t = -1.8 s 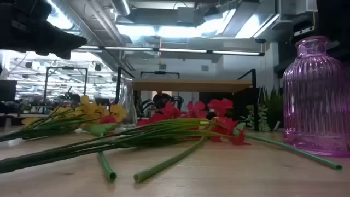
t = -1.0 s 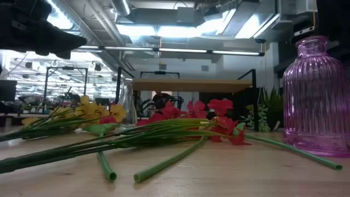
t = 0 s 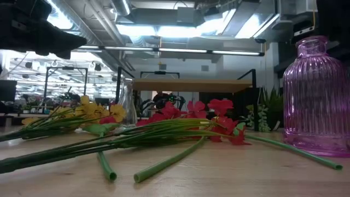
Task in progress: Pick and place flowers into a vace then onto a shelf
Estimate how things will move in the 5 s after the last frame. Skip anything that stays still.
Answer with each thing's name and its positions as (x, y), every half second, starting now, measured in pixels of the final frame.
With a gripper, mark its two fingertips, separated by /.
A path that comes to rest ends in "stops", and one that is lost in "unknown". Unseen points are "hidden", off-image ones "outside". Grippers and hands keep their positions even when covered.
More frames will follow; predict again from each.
robot's left gripper: (86, 42)/(86, 42) (86, 42)/(86, 42) (86, 42)/(86, 42) (86, 42)/(86, 42) (86, 42)/(86, 42) (86, 42)/(86, 42) (86, 42)/(86, 42) (86, 42)/(86, 42) (86, 42)/(86, 42) (89, 37)/(89, 37) (92, 34)/(92, 34)
robot's right gripper: outside/(317, 1) outside/(317, 1) outside/(317, 1) outside/(317, 1) outside/(317, 1) outside/(317, 1) outside/(317, 1) outside/(317, 1) outside/(317, 1) (296, 20)/(296, 20) (274, 26)/(273, 26)

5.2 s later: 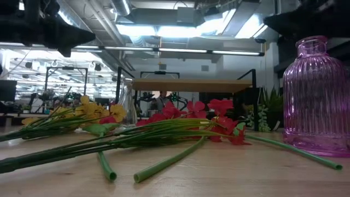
robot's left gripper: (96, 38)/(96, 38) (112, 37)/(111, 37) (117, 39)/(117, 39) (116, 42)/(116, 42) (112, 51)/(112, 51) (98, 50)/(98, 50) (69, 47)/(69, 47) (60, 61)/(62, 59) (24, 85)/(34, 85) (33, 94)/(50, 94) (31, 115)/(52, 116)
robot's right gripper: (263, 21)/(263, 21) (246, 27)/(246, 27) (242, 33)/(241, 34) (241, 35)/(241, 35) (241, 35)/(241, 35) (241, 35)/(241, 36) (242, 40)/(242, 40) (243, 42)/(242, 43) (244, 47)/(243, 47) stops

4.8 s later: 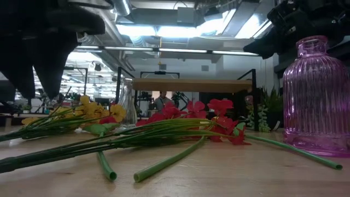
yellow flower bunch: (68, 119) (68, 119) (68, 119) (70, 116) (72, 106) (86, 60) (102, 24) (113, 15) (121, 19) (124, 15) (125, 8)
robot's left gripper: (34, 101)/(54, 101) (25, 125)/(48, 126) (21, 133)/(45, 135) (27, 139)/(45, 140) (27, 123)/(30, 123) (59, 74)/(61, 74) (88, 31)/(88, 30) (98, 26)/(99, 26) (103, 45)/(104, 45) (112, 31)/(112, 30) (128, 15)/(128, 14)

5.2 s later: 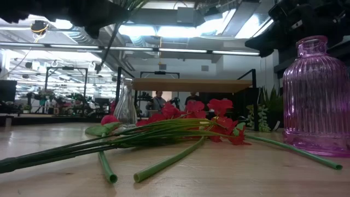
yellow flower bunch: (126, 5) (136, 4) (138, 8) (129, 13) (129, 14) (131, 18) (133, 24) (132, 27) (131, 31) (131, 36) (132, 40)
robot's left gripper: (130, 16)/(130, 15) (140, 12)/(140, 12) (143, 23)/(143, 23) (133, 29)/(133, 29) (132, 30)/(132, 29) (133, 35)/(133, 35) (139, 46)/(139, 46) (141, 54)/(141, 54) (132, 51)/(132, 50) (132, 60)/(132, 59) (132, 63)/(132, 62)

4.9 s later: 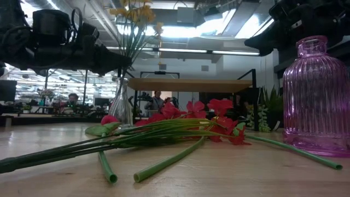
yellow flower bunch: (132, 39) (132, 43) (130, 46) stops
robot's left gripper: (132, 62)/(132, 61) (132, 66)/(132, 63) (132, 70)/(132, 67) (126, 64)/(126, 60) (124, 55)/(122, 51) (120, 45)/(118, 39) (115, 32)/(112, 25) (108, 16)/(104, 10) outside outside outside
robot's right gripper: (246, 42)/(245, 43) (246, 44)/(246, 45) (246, 44)/(246, 45) (247, 45)/(246, 46) (247, 45)/(246, 46) (247, 45)/(246, 46) (247, 45)/(246, 46) (247, 45)/(246, 46) (246, 44)/(246, 44) (247, 42)/(247, 42) (252, 33)/(251, 34)

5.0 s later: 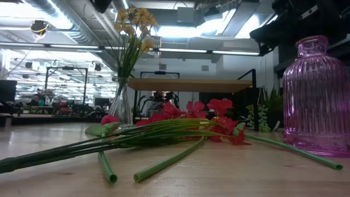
red flower bunch: (156, 134) (156, 134) (156, 134) (156, 134) (156, 134) (156, 134) (156, 134) (175, 128) (183, 85) (167, 20) (160, 3)
white tulip: (189, 150) (189, 150) (189, 150) (189, 150) (189, 150) (189, 150) (189, 150) (229, 148) (235, 143) (157, 147) (137, 150)
robot's left gripper: outside (124, 12)/(124, 12) (123, 45)/(124, 44) (120, 71)/(130, 65) (122, 108)/(135, 107) (120, 137)/(134, 139) (112, 151)/(123, 155) (118, 152)/(119, 153) (130, 93)/(131, 93) (137, 27)/(137, 27) (148, 6)/(148, 6)
robot's right gripper: (252, 33)/(251, 34) (253, 37)/(252, 38) (253, 38)/(252, 38) (254, 42)/(253, 42) stops

